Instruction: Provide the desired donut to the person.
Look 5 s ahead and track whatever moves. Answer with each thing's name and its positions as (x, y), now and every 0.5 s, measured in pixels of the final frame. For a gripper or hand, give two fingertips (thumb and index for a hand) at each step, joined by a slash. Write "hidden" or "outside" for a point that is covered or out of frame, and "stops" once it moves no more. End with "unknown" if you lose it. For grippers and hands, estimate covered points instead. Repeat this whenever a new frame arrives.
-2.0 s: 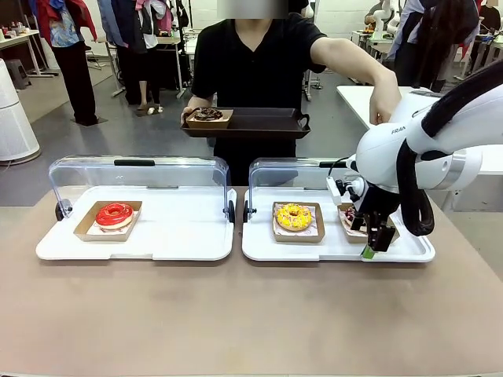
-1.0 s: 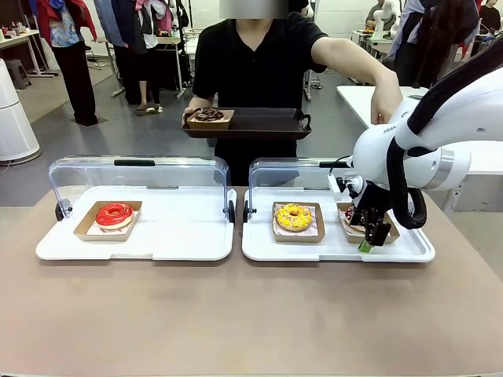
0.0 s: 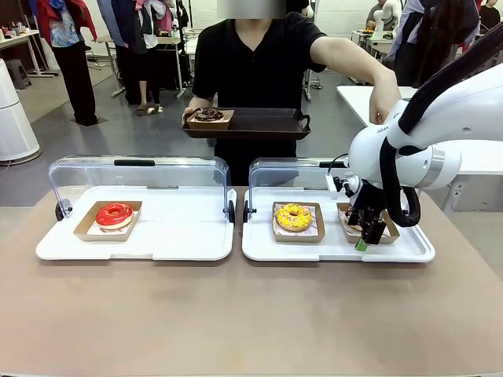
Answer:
dark serving tray with handles: (247, 123) (246, 124) (246, 126) (246, 127) (248, 127) (248, 126) (248, 124) (246, 126) (244, 137) (243, 143) (242, 142)
boxed donut with multicolored sprinkles: (368, 223) (368, 223) (368, 223) (376, 225) (387, 227) (389, 190) (389, 145) (384, 138) stops
boxed chocolate glazed donut: (211, 119) (211, 120) (210, 121) (210, 122) (211, 122) (211, 121) (211, 119) (205, 120) (199, 131) (196, 138) (195, 137)
human hand on the left: (192, 110)/(187, 125) (192, 110)/(187, 126) (191, 112)/(186, 127) (191, 112)/(186, 127) (190, 111)/(187, 127) (190, 110)/(186, 127) (189, 108)/(185, 126) (182, 109)/(176, 127) (172, 119)/(167, 138) (167, 125)/(163, 144) (165, 124)/(161, 144)
human hand on the right: (373, 123)/(383, 132) (372, 123)/(380, 130) (356, 120)/(366, 128) (329, 117)/(339, 130) (310, 116)/(313, 133) (305, 115)/(308, 132) (305, 113)/(308, 130) (308, 111)/(311, 131) (311, 116)/(316, 142) (311, 120)/(317, 147) (309, 119)/(316, 147)
robot's right gripper: (352, 224)/(360, 248) (351, 230)/(357, 247) (353, 238)/(355, 243) (354, 238)/(354, 239) (368, 238)/(369, 239) (373, 206)/(373, 206) (363, 149)/(363, 150) (359, 144)/(359, 144) stops

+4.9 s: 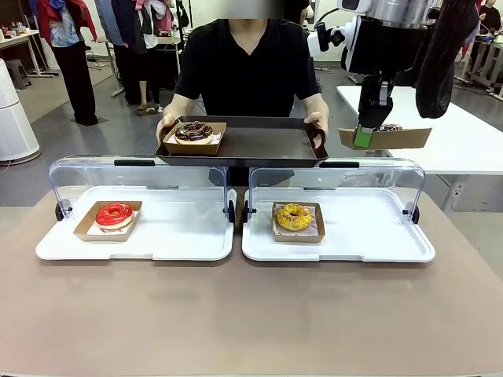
boxed donut with multicolored sprinkles: (385, 137) (347, 128) (289, 122) (275, 127) (282, 132) (280, 133) (277, 136) (276, 139) (274, 140) (271, 139) (271, 136)
robot's right gripper: (360, 144)/(360, 144) (321, 133)/(321, 134) (251, 124)/(251, 124) (254, 131)/(254, 132) (264, 136)/(263, 137) (260, 138)/(260, 138) (259, 139)/(258, 141) (260, 139)/(259, 146) (263, 132)/(259, 147) (268, 134)/(266, 148) (344, 102)/(353, 118)

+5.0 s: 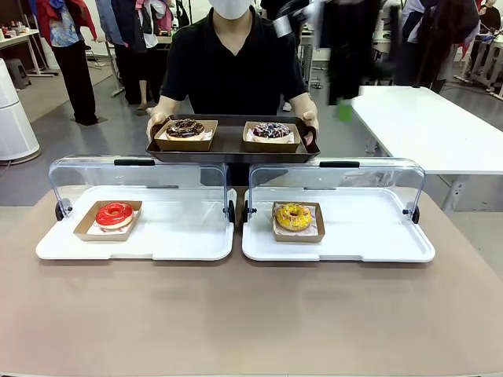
dark serving tray with handles: (233, 139) (250, 130) (284, 122) (313, 116) (342, 110) (369, 114) (397, 120) (416, 125) (421, 129) (427, 133) (430, 135)
boxed donut with multicolored sprinkles: (271, 136) (284, 126) (313, 115) (330, 107) (346, 100) (369, 103) (393, 109) (410, 115) (415, 119) (419, 123) (422, 125)
boxed chocolate glazed donut: (186, 134) (204, 125) (248, 119) (294, 117) (339, 114) (374, 119) (407, 126) (429, 132) (434, 136) (439, 140) (442, 143)
human hand on the left: (156, 122)/(152, 141) (178, 115)/(173, 135) (219, 114)/(225, 130) (272, 114)/(277, 127) (326, 113)/(328, 125) (367, 122)/(370, 133) (405, 134)/(408, 144) (430, 142)/(434, 151) (436, 145)/(440, 155) (441, 148)/(446, 158) (445, 150)/(450, 160)
human hand on the right: (306, 117)/(307, 143) (311, 112)/(315, 134) (325, 101)/(333, 112) (332, 95)/(339, 101) (339, 89)/(345, 91) (355, 93)/(361, 95) (374, 99)/(381, 102) (387, 103)/(393, 108) (390, 107)/(397, 112) (394, 110)/(400, 115) (396, 112)/(402, 118)
robot's right gripper: (344, 102)/(353, 118) (427, 124)/(447, 144) (437, 141)/(454, 163) (435, 140)/(453, 163) (435, 140)/(453, 163) (429, 143)/(448, 164) (459, 118)/(486, 138) (494, 122)/outside stops

